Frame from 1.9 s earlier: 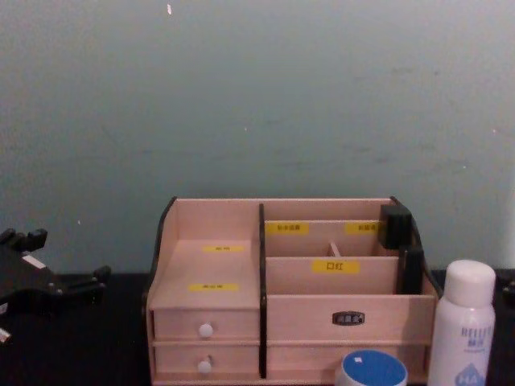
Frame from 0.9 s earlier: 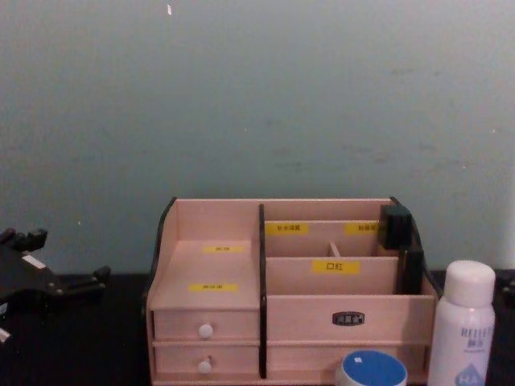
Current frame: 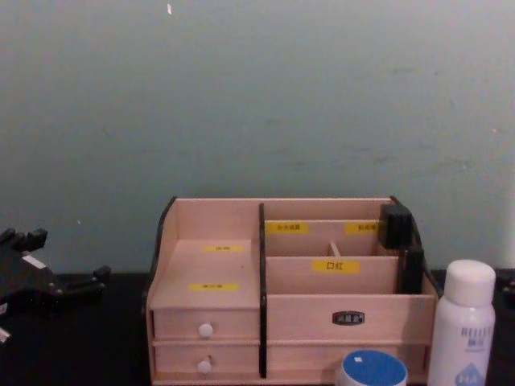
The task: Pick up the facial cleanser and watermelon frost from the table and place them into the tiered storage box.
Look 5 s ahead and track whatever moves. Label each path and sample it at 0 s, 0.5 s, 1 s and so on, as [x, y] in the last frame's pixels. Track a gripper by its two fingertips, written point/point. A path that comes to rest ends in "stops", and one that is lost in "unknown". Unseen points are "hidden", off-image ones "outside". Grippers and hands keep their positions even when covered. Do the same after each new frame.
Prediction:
robot's right gripper: [502, 278]/outside [502, 277]/outside outside outside outside [503, 377]/outside [472, 364]/outside [455, 355]/[503, 322] [442, 350]/[490, 318] [432, 346]/[479, 315] [431, 349]/[479, 319]

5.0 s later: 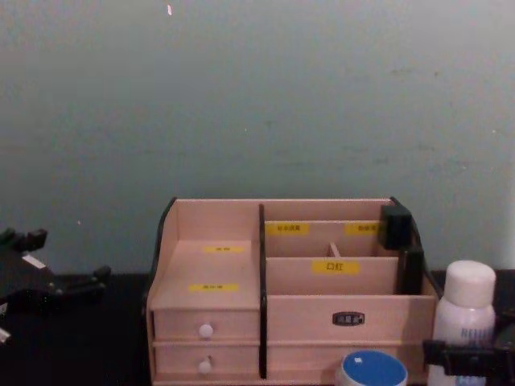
white spray bottle: [463, 342] [463, 341] [465, 339] [464, 328] [458, 274] [441, 214] [381, 152] [332, 157] [315, 171] [308, 182] [307, 191]
robot's right gripper: [431, 349]/[479, 319] [431, 348]/[478, 318] [439, 341]/[468, 323] [441, 337]/[470, 319] [449, 288]/[477, 269] [413, 202]/[441, 186] [351, 146]/[379, 133] [304, 159]/[331, 148] [293, 170]/[319, 159] [285, 179]/[312, 168] [286, 185]/[312, 174]

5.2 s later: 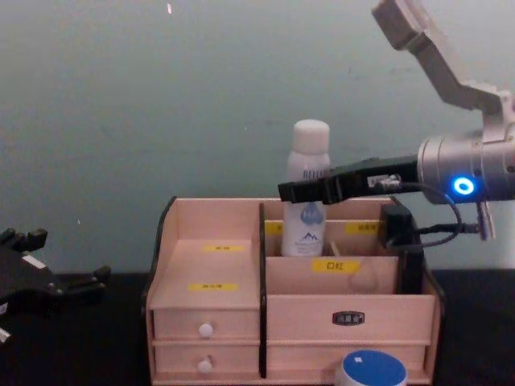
white spray bottle: [307, 195] [304, 212] [303, 224] [304, 230] [300, 232] [293, 235] stops
robot's right gripper: [286, 192]/[312, 180] [283, 210]/[309, 198] [282, 220]/[308, 208] [283, 227]/[309, 213] [280, 227]/[312, 211] [275, 230]/[319, 208] [282, 217]/[326, 196] [328, 226]/[374, 203] [379, 301]/[420, 268] [380, 365]/[420, 324] [368, 382]/[408, 340]

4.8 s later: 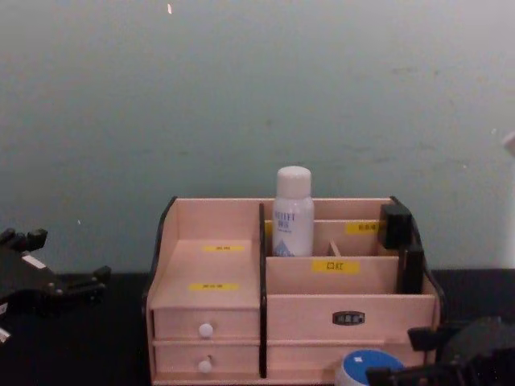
cream jar with blue lid: [371, 384] [371, 384] [371, 384] [371, 384] [372, 384] [374, 384] [374, 383] [371, 366] [349, 311] [303, 255] [262, 236]
robot's right gripper: [374, 378]/[414, 337] [356, 381]/[396, 339] [348, 382]/[388, 340] [344, 384]/[383, 343] [345, 384]/[384, 343] [348, 380]/[379, 347] [349, 378]/[377, 348] [348, 361]/[376, 331] [327, 292]/[354, 265] [279, 231]/[308, 209] [220, 207]/[251, 188]

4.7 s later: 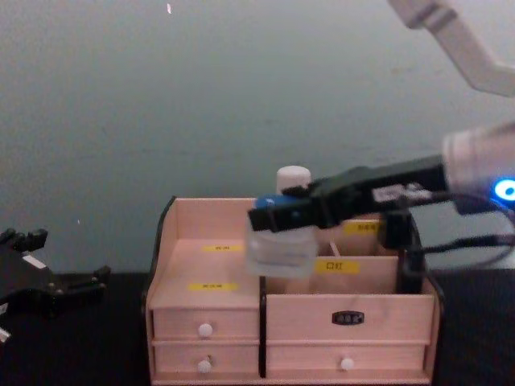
cream jar with blue lid: [282, 237] [248, 235] [215, 232] [209, 236] [221, 244] [223, 247] stops
robot's right gripper: [256, 218]/[286, 197] [201, 205]/[233, 187] [176, 209]/[208, 192] [187, 221]/[219, 203] [200, 231]/[231, 213] [200, 233]/[231, 214] [195, 235]/[237, 210] [194, 235]/[237, 209] [191, 182]/[237, 161] [267, 117]/[314, 103] [398, 155]/[449, 139]

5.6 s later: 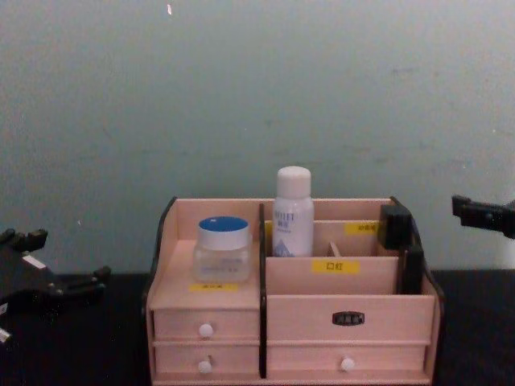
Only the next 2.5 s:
robot's right gripper: [460, 204]/outside [464, 257]/outside [458, 272]/outside stops

